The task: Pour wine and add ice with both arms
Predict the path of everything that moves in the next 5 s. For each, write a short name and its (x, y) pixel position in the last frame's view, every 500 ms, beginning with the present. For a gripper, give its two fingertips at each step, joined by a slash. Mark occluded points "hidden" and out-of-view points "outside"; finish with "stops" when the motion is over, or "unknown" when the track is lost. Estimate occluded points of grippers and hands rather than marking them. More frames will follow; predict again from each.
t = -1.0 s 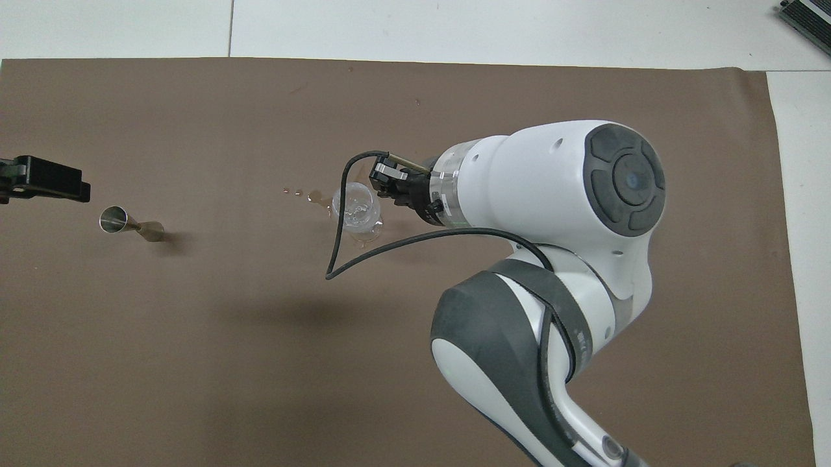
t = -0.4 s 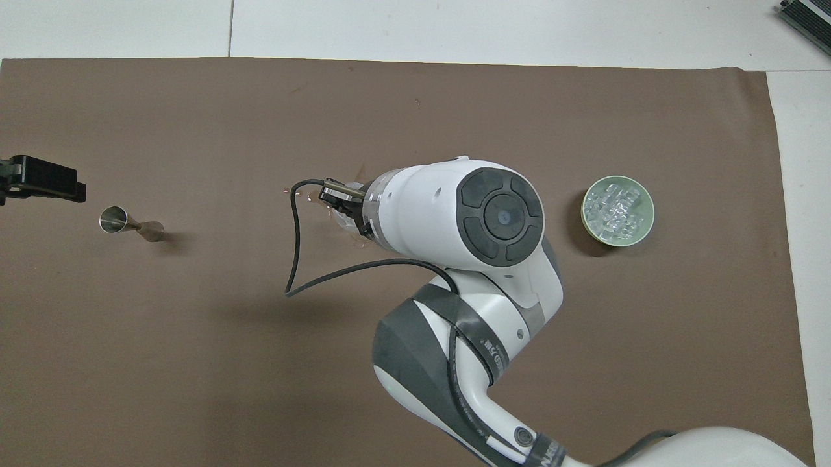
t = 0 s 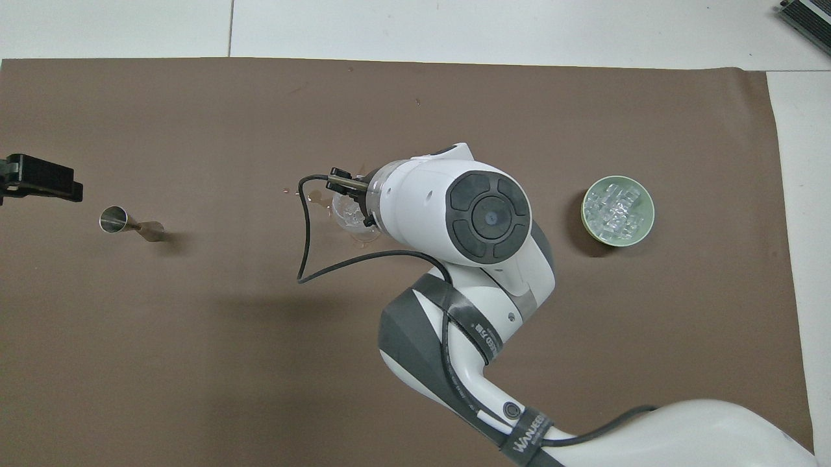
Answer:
robot's right gripper: (365, 193)/(352, 188) (356, 196)/(343, 192) (349, 200)/(336, 196) (352, 200)/(339, 196) (353, 200)/(340, 196) (353, 194)/(340, 190) (359, 196)/(334, 188) (367, 199)/(326, 186) (353, 202)/(309, 186) (384, 172)/(328, 148) (515, 159)/(457, 137)

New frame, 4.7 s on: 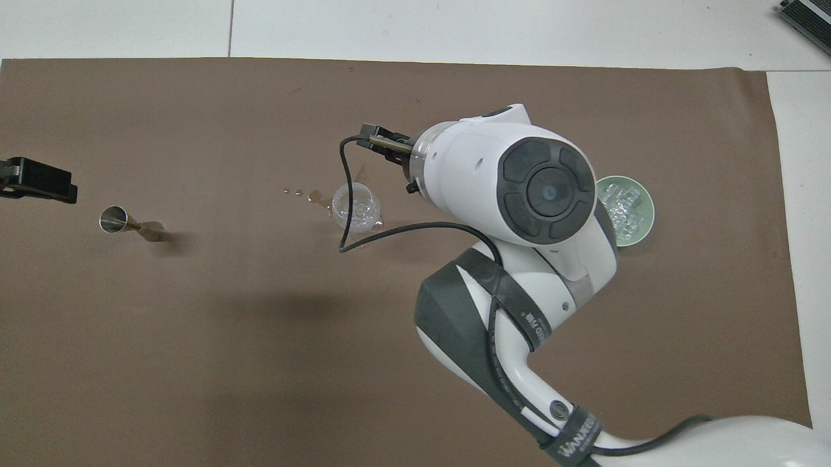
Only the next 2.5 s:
robot's right gripper: (432, 165)/(376, 142) (572, 161)/(511, 140) (697, 180)/(629, 156) (804, 210)/(728, 191) (827, 243)/(751, 221) outside/(765, 221)

